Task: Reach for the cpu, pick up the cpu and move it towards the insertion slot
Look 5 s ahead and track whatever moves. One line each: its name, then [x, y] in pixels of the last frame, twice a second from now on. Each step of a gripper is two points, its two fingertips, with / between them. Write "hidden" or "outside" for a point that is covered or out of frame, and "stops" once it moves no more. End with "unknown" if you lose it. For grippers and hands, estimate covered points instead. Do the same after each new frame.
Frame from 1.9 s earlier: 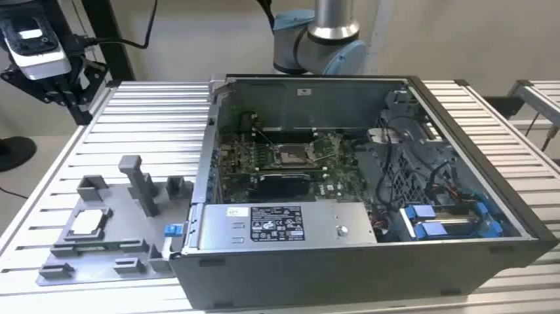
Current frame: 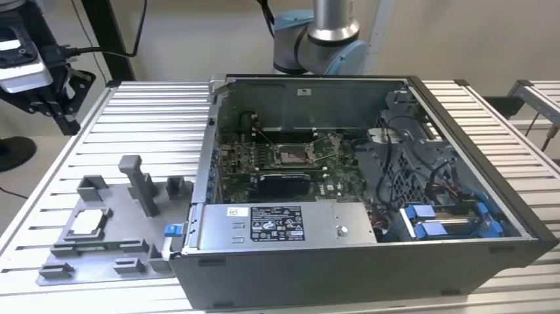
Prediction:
black two-finger gripper: [69, 134]/[75, 133] [65, 137]/[71, 136] [61, 140]/[67, 139] [55, 140]/[71, 139] [47, 139]/[78, 138] [40, 138]/[83, 137] [40, 138]/[83, 137] [40, 142]/[83, 141] [41, 147]/[83, 146] [42, 151]/[84, 150] [43, 155]/[85, 154]

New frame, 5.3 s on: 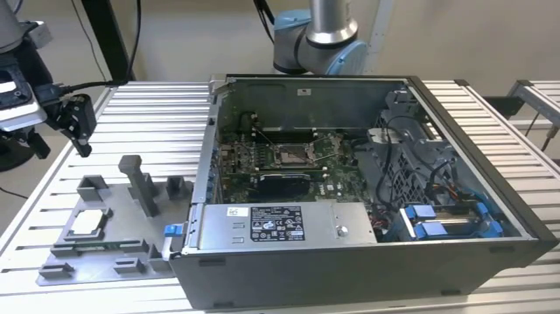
black two-finger gripper: [44, 157]/[86, 156] [46, 161]/[87, 160] [48, 166]/[88, 165] [49, 170]/[89, 169] [51, 174]/[91, 173] [52, 179]/[92, 178] [53, 183]/[94, 182] [55, 187]/[95, 186] [57, 191]/[96, 190] [59, 196]/[98, 195] [61, 201]/[99, 199]

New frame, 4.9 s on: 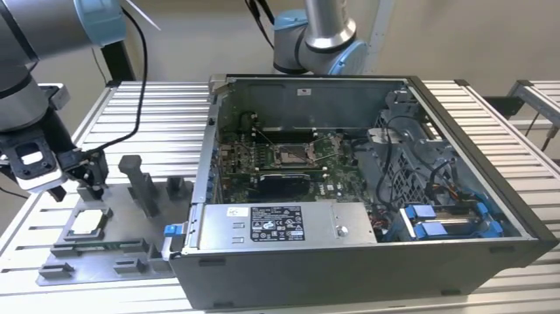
black two-finger gripper: [60, 200]/[99, 198] [62, 204]/[100, 202] [63, 208]/[101, 206] [64, 212]/[101, 210] [66, 215]/[102, 214] [67, 218]/[103, 217] [68, 221]/[104, 219] [68, 224]/[104, 222] stops

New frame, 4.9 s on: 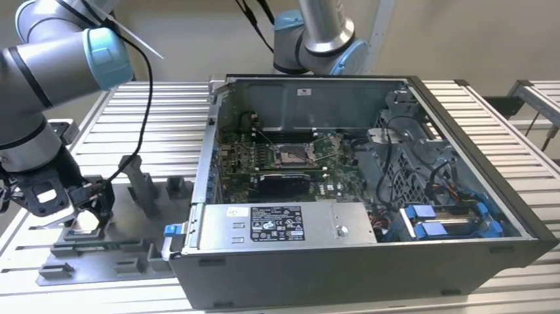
square silver CPU chip: [87, 222] [87, 221] [86, 221] [83, 218] [79, 213] [72, 206] [67, 200] [61, 193] [55, 186] [47, 178] [38, 166]
black two-finger gripper: [69, 225]/[105, 224] [73, 225]/[102, 224] [72, 224]/[102, 223] [69, 221]/[100, 220] [65, 217]/[97, 215] [59, 210]/[92, 208] [54, 203]/[87, 202] [47, 195]/[82, 194] [41, 187]/[77, 186] [33, 179]/[71, 178] [23, 166]/[62, 165]

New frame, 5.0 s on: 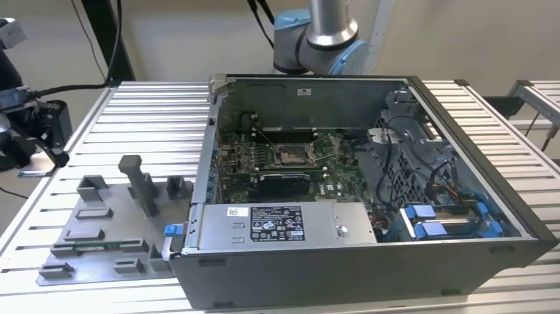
square silver CPU chip: [38, 166] [28, 154] [19, 142] [16, 136] [13, 130] [10, 124] [15, 120] [34, 120] [52, 120] [71, 120] [90, 120]
black two-finger gripper: [23, 166]/[62, 165] [13, 153]/[54, 154] [4, 141]/[46, 142] [3, 136]/[43, 137] [2, 130]/[40, 131] [1, 125]/[36, 125] [6, 121]/[42, 122] [22, 121]/[60, 121] [37, 121]/[79, 121] [54, 121]/[97, 120] [73, 121]/[116, 120]

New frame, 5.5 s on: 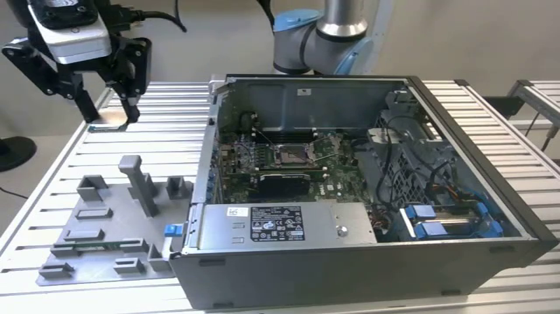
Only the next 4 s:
square silver CPU chip: [109, 120] [132, 119] [151, 118] [169, 118] [187, 117] [205, 117] [223, 116] [241, 116] [258, 116]
black two-finger gripper: [92, 120]/[134, 120] [115, 120]/[155, 120] [132, 120]/[173, 120] [150, 120]/[191, 120] [168, 120]/[208, 120] [186, 120]/[226, 120] [204, 120]/[243, 120] [221, 120]/[261, 120] [239, 120]/[278, 120]

